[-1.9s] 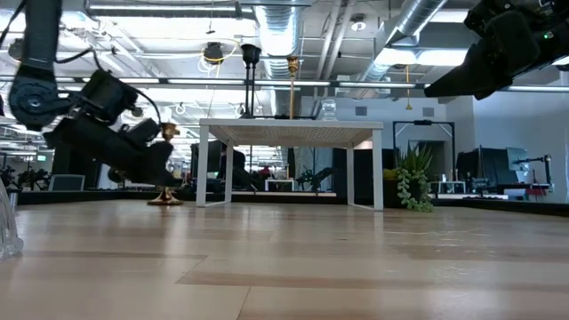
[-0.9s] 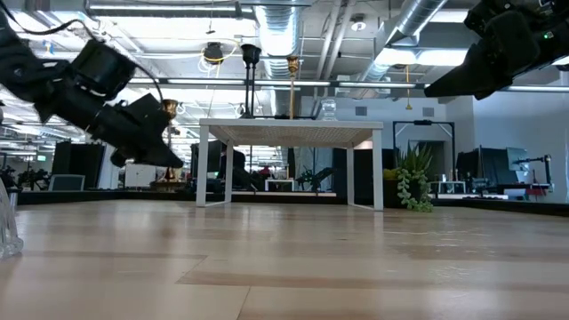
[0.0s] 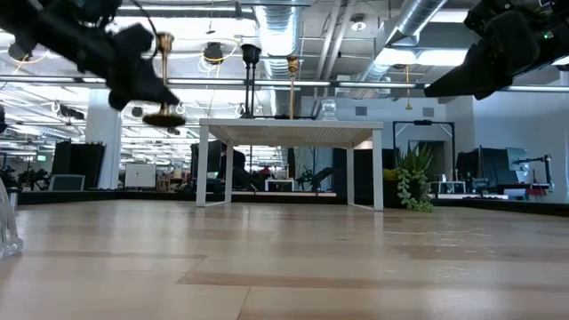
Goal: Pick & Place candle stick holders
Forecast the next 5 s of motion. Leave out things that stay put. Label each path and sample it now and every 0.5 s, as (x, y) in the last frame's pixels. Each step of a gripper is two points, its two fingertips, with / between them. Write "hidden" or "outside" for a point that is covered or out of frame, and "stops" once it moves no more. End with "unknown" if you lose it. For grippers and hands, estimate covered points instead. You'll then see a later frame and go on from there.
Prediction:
gold candlestick holder: (164, 82) (184, 61) (212, 50) (237, 51) (238, 51) (239, 51) (242, 52) (250, 56) (257, 61) (294, 54) (288, 70)
robot's left gripper: (176, 106)/(177, 105) (192, 66)/(192, 65) (232, 66)/(232, 66) (252, 73)/(252, 73) (253, 72)/(253, 71) (253, 72)/(253, 71) (257, 64)/(257, 63) (267, 65)/(267, 64) (267, 65)/(267, 62) (242, 57)/(242, 55) (219, 35)/(219, 35)
robot's right gripper: (425, 92)/(425, 92) (421, 83)/(421, 83) (403, 34)/(403, 34) (340, 42)/(340, 42) (274, 27)/(274, 28) (244, 22)/(244, 40) (240, 10)/(240, 27) (240, 16)/(240, 26) (243, 33)/(243, 34) (284, 35)/(284, 35) (282, 57)/(282, 57)

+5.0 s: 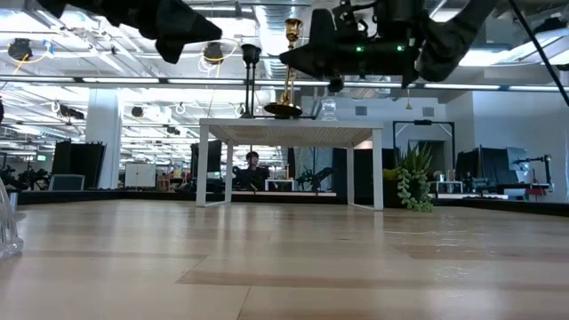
gold candlestick holder: (288, 70) (289, 77) (291, 79) (293, 81) (286, 90) stops
robot's left gripper: (219, 35)/(219, 35) (210, 34)/(210, 34) (210, 36)/(210, 36) (211, 38)/(211, 38) (211, 38)/(211, 38) (211, 39)/(211, 38) (211, 39)/(211, 38) (211, 39)/(211, 39) (168, 77)/(167, 76) (31, 110)/(30, 110) outside
robot's right gripper: (282, 57)/(282, 57) (281, 65)/(281, 65) (287, 73)/(287, 73) (285, 71)/(285, 71) (277, 86)/(277, 86) (281, 86)/(281, 86) (279, 91)/(284, 95) (299, 61)/(305, 71) (321, 45)/(320, 51) (320, 29)/(319, 30) (314, 12)/(314, 12)

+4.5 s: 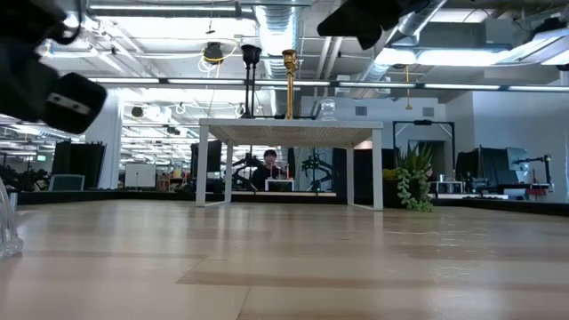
clear ribbed glass candle holder: (6, 220) (6, 220) (6, 220) (15, 213) (60, 176) (202, 175) (273, 179) (283, 180) stops
robot's left gripper: (31, 110)/(30, 110) outside outside outside outside (192, 139)/(191, 139) (256, 136)/(256, 136) (265, 133)/(265, 133) (232, 105)/(232, 105) (201, 91)/(201, 91) (201, 93)/(201, 93)
robot's right gripper: (320, 29)/(319, 30) (314, 12)/(314, 12) (314, 7)/(314, 7) (317, 15)/(317, 15) (321, 24)/(321, 24) (329, 39)/(329, 39) (352, 61)/(352, 61) (380, 115)/(380, 115) (342, 157)/(339, 165) (270, 178)/(280, 192) (251, 165)/(261, 178)

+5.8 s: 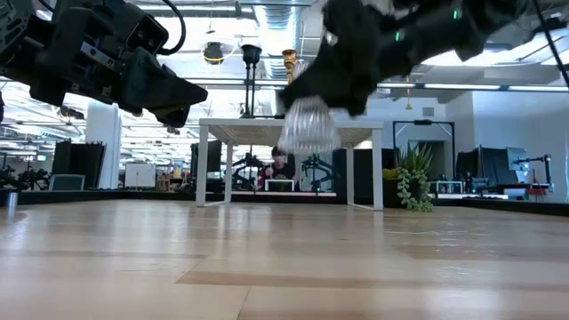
clear ribbed glass candle holder: (309, 109) (331, 56) (336, 74) (332, 97) (336, 104) stops
robot's left gripper: (201, 93)/(201, 93) (201, 93)/(201, 93) (201, 93)/(201, 93) (201, 93)/(201, 93) (201, 93)/(201, 93) (201, 93)/(201, 93) (201, 93)/(201, 93) (201, 93)/(201, 93) (201, 93)/(201, 93) (201, 93)/(201, 93) (180, 44)/(180, 44)
robot's right gripper: (280, 100)/(284, 108) (314, 36)/(317, 45) (324, 61)/(329, 66) (315, 90)/(321, 94) (321, 102)/(327, 106) (320, 103)/(330, 109) (317, 76)/(328, 86) (347, 9)/(351, 22) (358, 1)/(358, 2) outside (375, 19)/(375, 19)

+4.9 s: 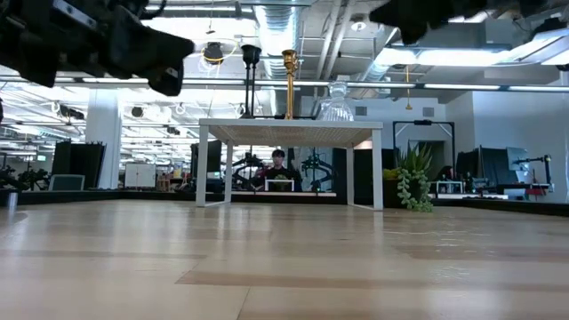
robot's left gripper: (190, 47)/(190, 47) (166, 28)/(166, 28) (175, 38)/(175, 38) stops
robot's right gripper: (369, 13)/(369, 13) (408, 11)/(408, 11) outside outside outside (467, 35)/(467, 35) (460, 66)/(460, 66) (465, 66)/(465, 66) (465, 67)/(465, 67) (465, 67)/(465, 67) (460, 70)/(460, 70)

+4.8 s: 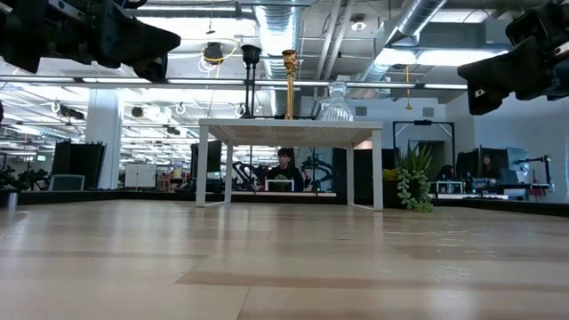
robot's left gripper: (175, 38)/(175, 38) (175, 36)/(175, 36) (177, 13)/(176, 13) outside outside outside (128, 8)/(128, 8) (128, 41)/(128, 41) (123, 87)/(123, 87) stops

